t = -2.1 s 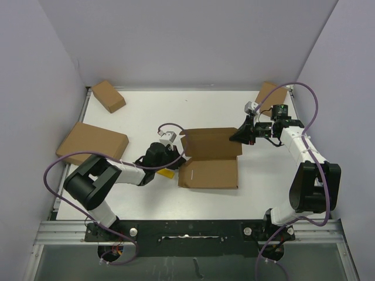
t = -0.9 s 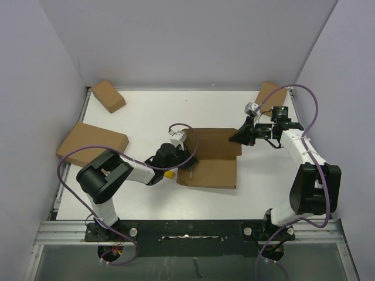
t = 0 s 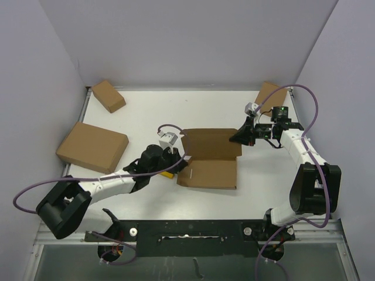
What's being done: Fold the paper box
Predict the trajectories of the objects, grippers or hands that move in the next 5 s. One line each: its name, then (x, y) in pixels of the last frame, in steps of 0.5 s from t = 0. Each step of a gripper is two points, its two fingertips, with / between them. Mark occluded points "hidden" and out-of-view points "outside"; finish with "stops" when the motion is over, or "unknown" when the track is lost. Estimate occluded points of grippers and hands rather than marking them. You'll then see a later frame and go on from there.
robot's left gripper: (185, 162)/(188, 163) (172, 172)/(179, 174) (176, 172)/(181, 173) (180, 173)/(181, 173) (182, 172)/(183, 172) (186, 170)/(187, 170) (190, 169)/(194, 169) (189, 168)/(192, 167) (190, 168)/(191, 168) (186, 171)/(189, 170) (182, 170)/(186, 169)

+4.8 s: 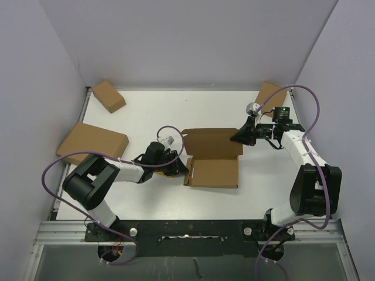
robot's left gripper: (185, 171)/(188, 170) (178, 170)/(181, 169) (177, 173)/(179, 172) (183, 173)/(185, 173) (187, 173)/(189, 172) (188, 172)/(190, 171) (187, 173)/(189, 171) (188, 172)/(190, 170) (188, 174)/(192, 172) stops

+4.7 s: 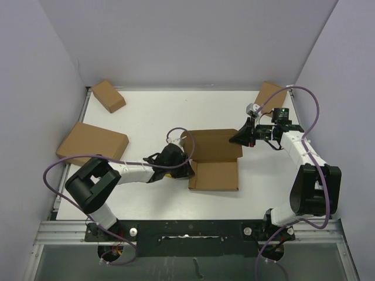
robot's left gripper: (189, 174)/(193, 174) (188, 174)/(190, 174) (185, 172)/(186, 172) (183, 172)/(187, 172) (181, 170)/(187, 171) (174, 169)/(180, 169) (160, 175)/(169, 171) (155, 177)/(167, 168) (157, 176)/(167, 168) (159, 174)/(163, 170) (160, 176)/(165, 174)
robot's right gripper: (229, 140)/(229, 139) (228, 140)/(228, 139) (227, 141)/(227, 139) (227, 141)/(227, 140) (227, 141)/(227, 139) (227, 141)/(227, 140) (228, 147)/(228, 143) (228, 152)/(230, 140) stops

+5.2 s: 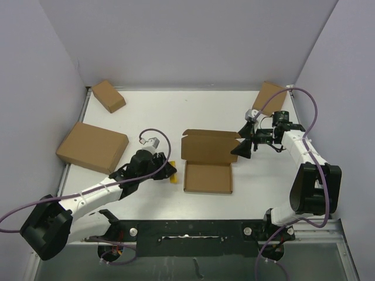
yellow rectangular block: (173, 172) (192, 173) (208, 172) (208, 175) (208, 175) (209, 175) (209, 175) (209, 175) (209, 175) (209, 177) (208, 179)
robot's left gripper: (170, 170)/(175, 170) (192, 169)/(197, 172) (207, 166)/(211, 170) (208, 170)/(213, 175) (204, 166)/(212, 173) (177, 146)/(190, 154) (170, 142)/(178, 142) (176, 138)/(182, 135) (181, 141)/(185, 139) (186, 143)/(186, 143) (185, 146)/(185, 146)
robot's right gripper: (231, 152)/(234, 137) (232, 152)/(235, 137) (233, 151)/(236, 136) (233, 151)/(236, 136) (233, 151)/(236, 136) (237, 149)/(241, 134) (239, 146)/(244, 134) (238, 146)/(243, 139) stops

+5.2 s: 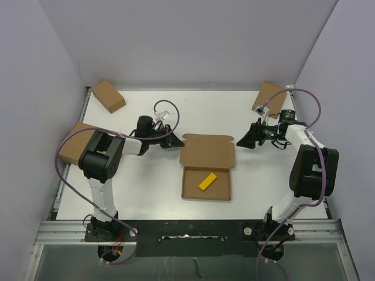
brown cardboard box with hinged lid: (207, 166) (206, 164) (206, 162) (208, 161) (209, 160) (209, 160) (206, 149) (204, 136) (204, 130) (203, 125) (200, 125)
yellow rectangular block: (207, 181) (206, 180) (205, 179) (207, 177) (209, 176) (210, 176) (205, 165) (202, 154) (205, 153) (203, 149) (200, 147)
robot's left gripper: (184, 144)/(184, 144) (185, 140)/(185, 140) (184, 139)/(184, 139) (183, 140)/(185, 141) (183, 138)/(185, 139) (185, 140)/(185, 140) (182, 129)/(183, 129) (182, 115)/(183, 115) (182, 113)/(183, 113) (181, 107)/(182, 107) (180, 108)/(180, 109)
robot's right gripper: (237, 144)/(243, 139) (235, 146)/(239, 144) (233, 146)/(234, 145) (234, 144)/(234, 144) (234, 143)/(235, 142) (234, 143)/(234, 143) (229, 133)/(230, 132) (227, 116)/(228, 115) (226, 115)/(227, 115) (224, 110)/(226, 109) (222, 109)/(224, 108)

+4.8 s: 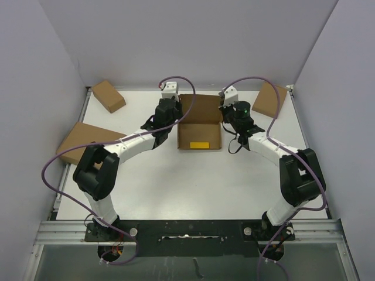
brown cardboard box with hinged lid: (200, 122) (200, 129) (198, 132) (196, 135) (196, 139) (196, 141) (196, 143) (196, 146) (197, 148) stops
yellow rectangular block: (199, 145) (201, 150) (198, 153) (196, 155) (195, 155) (195, 154) (195, 153) (195, 154) (198, 157) stops
robot's left gripper: (180, 104)/(181, 104) (178, 115)/(179, 115) (177, 116)/(178, 116) (176, 120)/(177, 120) (176, 125)/(177, 125) (176, 128)/(177, 128) (175, 132)/(176, 132) (176, 139)/(177, 139) (177, 143)/(182, 145) (174, 152)/(183, 155) (167, 149)/(175, 153)
robot's right gripper: (223, 108)/(225, 107) (220, 116)/(221, 115) (219, 119)/(221, 118) (218, 124)/(220, 123) (217, 129)/(219, 128) (217, 131)/(219, 130) (215, 137)/(217, 136) (215, 146)/(218, 144) (213, 152)/(221, 145) (217, 159)/(228, 145) (234, 158)/(243, 141)

